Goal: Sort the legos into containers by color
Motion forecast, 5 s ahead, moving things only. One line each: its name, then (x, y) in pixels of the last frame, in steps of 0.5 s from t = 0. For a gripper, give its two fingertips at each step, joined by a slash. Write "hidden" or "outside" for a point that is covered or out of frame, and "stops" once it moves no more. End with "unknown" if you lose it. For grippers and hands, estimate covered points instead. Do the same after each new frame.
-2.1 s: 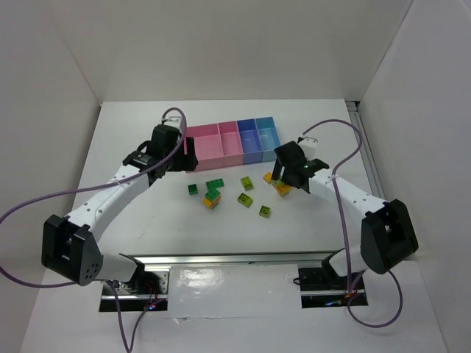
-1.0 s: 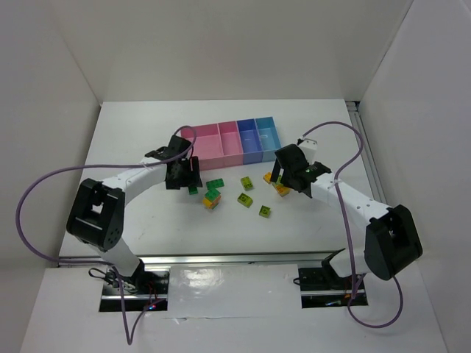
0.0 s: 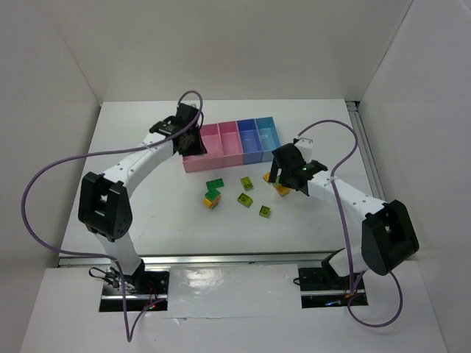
long dark green brick: (215, 184) (215, 184) (215, 184) (215, 184) (214, 181) (209, 170) (196, 151) hidden (194, 148) stops
rounded orange patterned brick: (211, 201) (211, 201) (211, 201) (211, 201) (211, 201) (211, 201) (211, 201) (211, 201) (211, 201) (211, 201) (214, 192)
square dark green brick: (213, 204) (213, 204) (213, 204) (213, 204) (213, 204) (213, 204) (213, 204) (213, 204) (213, 204) (213, 204) (217, 195)
robot's left gripper: (195, 153)/(198, 153) (192, 142)/(209, 140) (205, 172)/(226, 174) (206, 186)/(227, 184) (209, 184)/(220, 183) (202, 159)/(214, 157) (185, 141)/(205, 137) (192, 175)/(214, 181) (205, 192)/(220, 201) (206, 191)/(217, 198) (207, 191)/(212, 194)
robot's right gripper: (277, 178)/(301, 183) (277, 177)/(301, 182) (278, 180)/(302, 186) (278, 181)/(302, 186) (278, 181)/(302, 187) (278, 182)/(302, 187) (279, 181)/(304, 186) (274, 183)/(299, 186) (270, 186)/(295, 189) stops

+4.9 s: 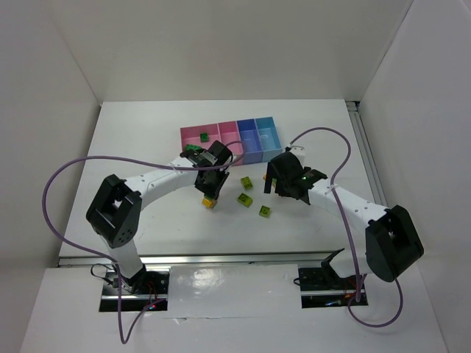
square dark green brick: (210, 195) (219, 165) (228, 155) (227, 155) (219, 149) (208, 146) (205, 153) (206, 157) stops
rounded orange patterned brick: (210, 201) (222, 171) (234, 162) (233, 162) (233, 163) (252, 164) (256, 166) (250, 169) (244, 171) (244, 171) (239, 167)
square dark green brick: (213, 204) (228, 175) hidden (240, 170) (241, 171) (258, 172) (262, 173) (257, 176) (251, 179) (252, 178) (248, 172)
robot's left gripper: (207, 192)/(213, 196) (217, 164)/(221, 165) (229, 156)/(230, 157) (229, 156)/(229, 157) (224, 151)/(223, 152) (205, 138)/(208, 137) (193, 148)/(210, 146) (228, 165)/(232, 166) (240, 172)/(240, 174) (242, 173)/(242, 174) (235, 168)/(235, 169)
robot's right gripper: (270, 188)/(294, 191) (258, 183)/(280, 183) (235, 168)/(249, 160) (232, 165)/(238, 160) (233, 165)/(237, 163) (254, 168)/(261, 168) (258, 168)/(265, 168) (246, 170)/(250, 169) (244, 174)/(246, 172) stops

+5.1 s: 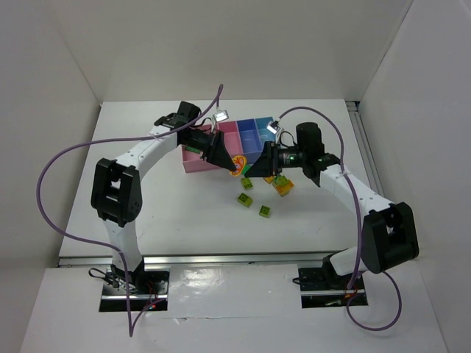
rounded orange patterned brick: (238, 165) (238, 165) (236, 160) (232, 146) (230, 139) (230, 146) stops
square dark green brick: (247, 170) (247, 170) (251, 169) (264, 166) (271, 165) hidden hidden (194, 157) stops
robot's left gripper: (235, 168)/(235, 168) (235, 169)/(235, 169) (234, 169)/(234, 169) (226, 152)/(228, 152) (221, 140)/(235, 138) (180, 138)/(200, 133) (149, 171)/(171, 160) (156, 170)/(178, 161) (164, 167)/(186, 161) stops
robot's right gripper: (245, 174)/(248, 173) (244, 172)/(247, 171) (245, 171)/(247, 171) (261, 165)/(267, 166) (270, 166)/(277, 167) (240, 149)/(247, 149) (195, 138)/(209, 135) (233, 162)/(248, 160) (258, 208)/(278, 206) (258, 211)/(269, 210) (243, 158)/(255, 158)

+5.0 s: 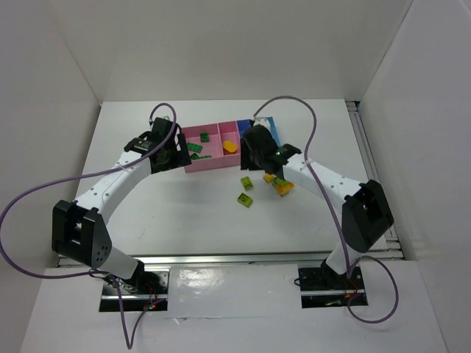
oblong lime brick: (247, 182) (247, 182) (247, 182) (247, 182) hidden (247, 138) (247, 137) (247, 138) (247, 138) hidden (245, 139)
oblong lime brick: (245, 200) (245, 200) (245, 200) (245, 200) (245, 200) (245, 200) (245, 200) (245, 200) hidden hidden (249, 131)
robot's right gripper: (244, 163)/(255, 163) (243, 134)/(261, 134) (243, 167)/(261, 164) (242, 187)/(252, 184) (249, 154)/(257, 153) (248, 135)/(261, 133) (237, 194)/(254, 185) (241, 204)/(253, 196) (243, 187)/(251, 183) (248, 134)/(256, 133) (255, 139)/(264, 138)

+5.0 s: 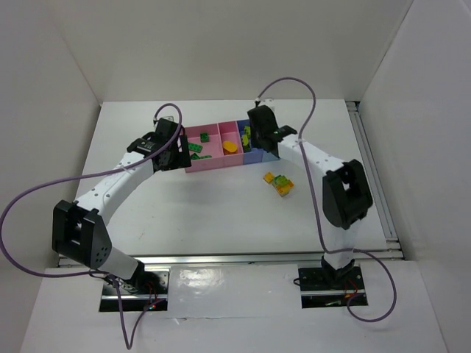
green, lime and brown brick stack: (283, 187) (283, 187) (282, 187) (263, 180) (244, 182) (238, 185) (237, 186) (234, 184) (219, 179) stops
square lime brick: (281, 180) hidden hidden hidden (245, 176) (245, 176) (244, 176) (245, 166) (252, 135) (251, 139) (251, 139)
yellow-orange square brick: (283, 190) (283, 190) (283, 190) (268, 182) (251, 183) (246, 186) (245, 187) (241, 183) (227, 178) stops
robot's left gripper: (162, 166)/(185, 163) (167, 169)/(189, 167) (169, 169)/(191, 167) (198, 162)/(217, 163) (223, 172)/(229, 177) (228, 177)/(232, 182) (234, 180)/(235, 182) (229, 178)/(229, 178) (214, 175)/(214, 175) stops
robot's right gripper: (258, 140)/(267, 140) (275, 180)/(294, 179) (277, 182)/(288, 180) (266, 177)/(276, 175) (245, 176)/(251, 174) (244, 179)/(247, 177) (243, 179)/(247, 177) (243, 167)/(249, 167) (249, 132)/(257, 134) (247, 132)/(260, 133) (241, 153)/(255, 149)

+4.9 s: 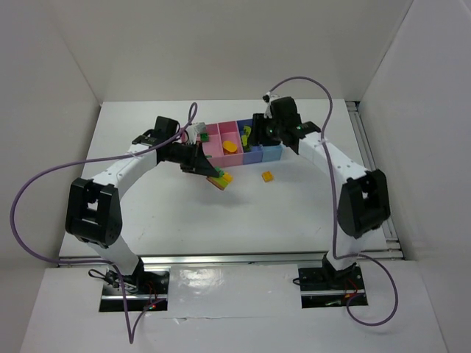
green, lime and brown brick stack: (219, 179) (219, 174) (221, 172) (220, 173) (219, 174) (219, 174) (218, 174) (217, 175) (205, 176) stops
yellow-orange square brick: (227, 177) hidden (227, 170) (227, 171) (227, 171) (227, 172) hidden (240, 163) hidden (229, 141) (229, 142)
robot's left gripper: (213, 175)/(213, 175) (214, 170)/(214, 170) (217, 168)/(217, 168) (217, 169)/(217, 169) (217, 170)/(217, 170) (218, 170)/(218, 170) (217, 170)/(217, 170) (214, 171)/(214, 171) (199, 173)/(199, 173) stops
robot's right gripper: (247, 141)/(259, 141) (225, 174)/(236, 166) (232, 171)/(242, 166) (230, 176)/(237, 171) (228, 174)/(231, 170) (222, 177)/(226, 174) (222, 177)/(226, 174) (231, 164)/(238, 164) (225, 127)/(238, 129) (218, 127)/(235, 128) (229, 143)/(240, 143)

